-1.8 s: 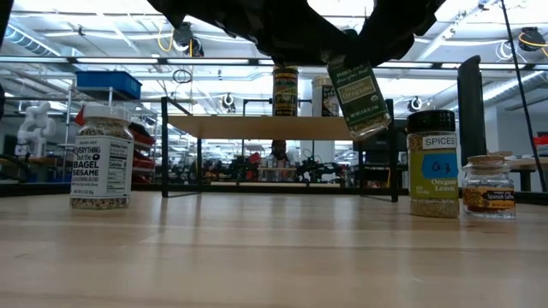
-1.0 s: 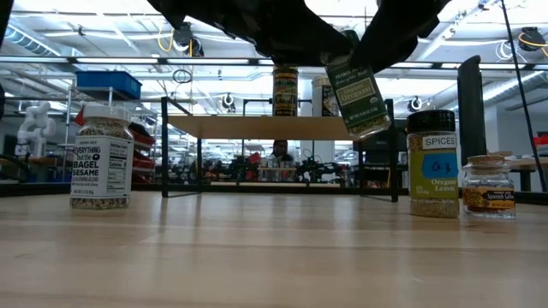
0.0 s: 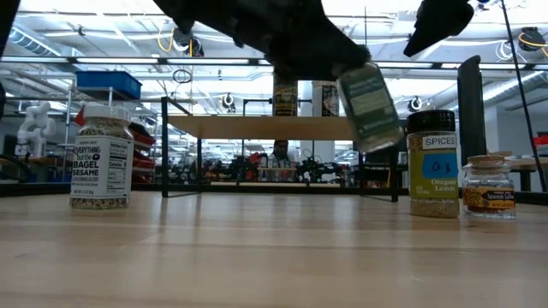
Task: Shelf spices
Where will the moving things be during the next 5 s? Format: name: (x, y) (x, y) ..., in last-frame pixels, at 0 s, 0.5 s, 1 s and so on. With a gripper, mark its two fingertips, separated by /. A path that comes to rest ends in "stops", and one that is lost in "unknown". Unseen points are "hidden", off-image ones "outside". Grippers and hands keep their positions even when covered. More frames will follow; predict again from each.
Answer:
green-label organic oregano jar: (366, 99) (374, 122) (382, 145) (387, 156) (389, 160) (390, 163) (390, 163) (397, 157) (398, 156) (396, 162) (396, 162)
black-lidded oregano leaves jar: (432, 163) (437, 163) (442, 163) (445, 163) stops
robot's left gripper: (357, 75)/(365, 61) (381, 102)/(393, 91) (375, 124)/(387, 117) (380, 122)/(394, 115) (382, 130)/(399, 123) (383, 128)/(402, 119) (383, 129)/(403, 117) (387, 121)/(407, 109) (384, 119)/(407, 106) (381, 119)/(410, 102) (352, 73)/(375, 55)

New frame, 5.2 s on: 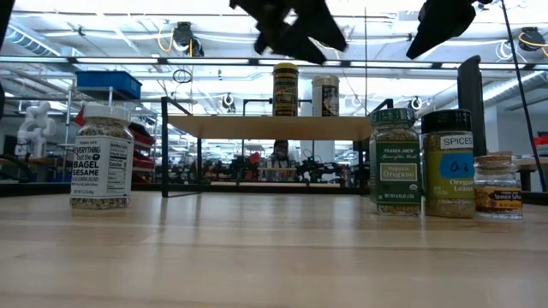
yellow-lidded onion seasoning can: (285, 92) (285, 92) (285, 92) (285, 92) (285, 92) (285, 92) (285, 89) (285, 86) (284, 82) (252, 71) (211, 58)
robot's left gripper: (325, 59)/(344, 46) (288, 37)/(303, 32) (288, 57)/(297, 53) (286, 64)/(290, 55) (286, 69)/(289, 59) (286, 75)/(289, 65) (289, 82)/(292, 72) (290, 81)/(292, 72) (289, 76)/(290, 68) (265, 31)/(261, 16) (226, 12)/outside

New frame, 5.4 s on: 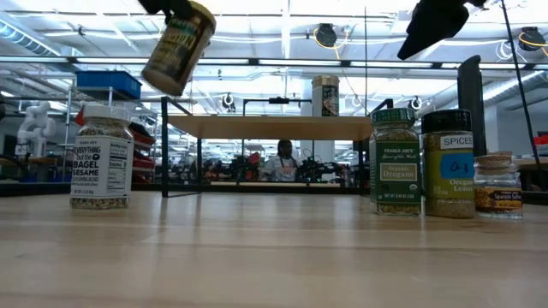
yellow-lidded onion seasoning can: (179, 48) (178, 81) (175, 111) (169, 134) (162, 144) (159, 150) (159, 156) stops
robot's left gripper: (206, 44)/(192, 19) (207, 82)/(193, 65) (199, 99)/(187, 88) (191, 118)/(179, 110) (186, 124)/(172, 117) (182, 127)/(170, 120) (181, 126)/(166, 117) (176, 128)/(159, 119) (184, 114)/(168, 101) (196, 71)/(187, 55) (218, 17)/(218, 3)
robot's right gripper: (411, 35)/(402, 58) (410, 35)/(401, 58) (404, 29)/(395, 53) (403, 28)/(395, 53) (403, 28)/(395, 53) (401, 25)/(393, 51) (401, 25)/(393, 51) (401, 25)/(393, 51) (401, 25)/(393, 51) (375, 23)/(376, 42) outside/(325, 8)

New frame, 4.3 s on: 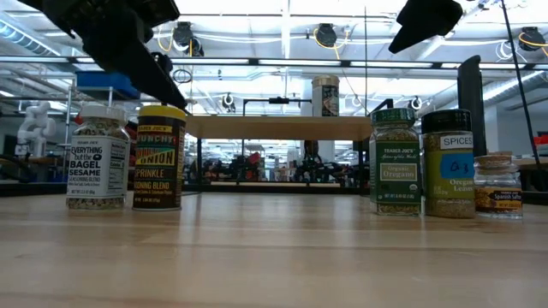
glass furikake seasoning jar: (325, 98) (325, 98) (325, 98) (325, 98) (325, 98) (325, 98) (325, 98) (324, 93) (316, 72) (305, 48) (294, 36)
robot's left gripper: (186, 105)/(172, 91) (210, 28)/(207, 12) (218, 21)/(218, 10) (218, 20)/(218, 10) (218, 20)/(218, 10) (218, 20)/(218, 10) (218, 20)/(218, 9) (218, 20)/(218, 9) (218, 20)/(218, 10) (217, 21)/(218, 11) (206, 13)/(207, 1)
robot's right gripper: (401, 25)/(392, 51) (331, 5)/(339, 17) (323, 21)/(326, 32) (318, 62)/(321, 74) (318, 76)/(320, 88) (320, 81)/(322, 92) (320, 83)/(322, 92) (319, 79)/(322, 91) (311, 47)/(311, 66) outside/(298, 30) outside/(297, 29)

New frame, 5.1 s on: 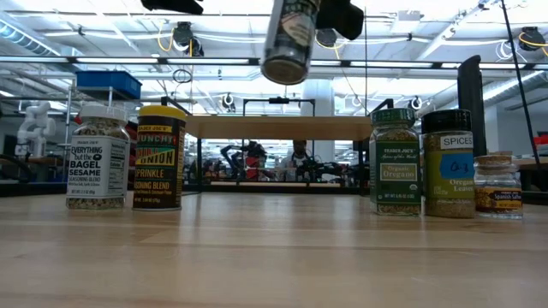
glass furikake seasoning jar: (292, 34) (264, 84) (236, 135) (231, 142) (223, 156) stops
robot's right gripper: outside/(292, 28) (250, 43)/(265, 73) (222, 89)/(240, 112) (218, 97)/(237, 116) (212, 112)/(231, 129) (211, 111)/(231, 128) (205, 101)/(228, 122) (205, 89)/(224, 110) (211, 92)/(224, 111) (229, 99)/(238, 113) (228, 123)/(239, 134)

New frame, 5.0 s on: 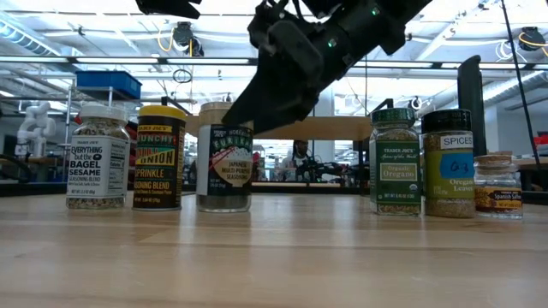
glass furikake seasoning jar: (225, 157) (224, 157) (209, 156) stops
robot's left gripper: (201, 16)/(202, 2) (201, 16)/(202, 2) (201, 16)/(202, 2) (201, 16)/(202, 2) (201, 16)/(202, 2) (201, 16)/(202, 2) (202, 15)/outside (201, 13)/outside outside outside (184, 1)/outside
robot's right gripper: (228, 123)/(239, 134) (222, 119)/(236, 134) (208, 121)/(224, 137) (208, 120)/(224, 137) (202, 110)/(222, 131) (203, 100)/(222, 122) (261, 46)/(270, 70) (330, 14)/(330, 39) outside/(401, 30) (455, 1)/(430, 37) (479, 8)/(454, 38)

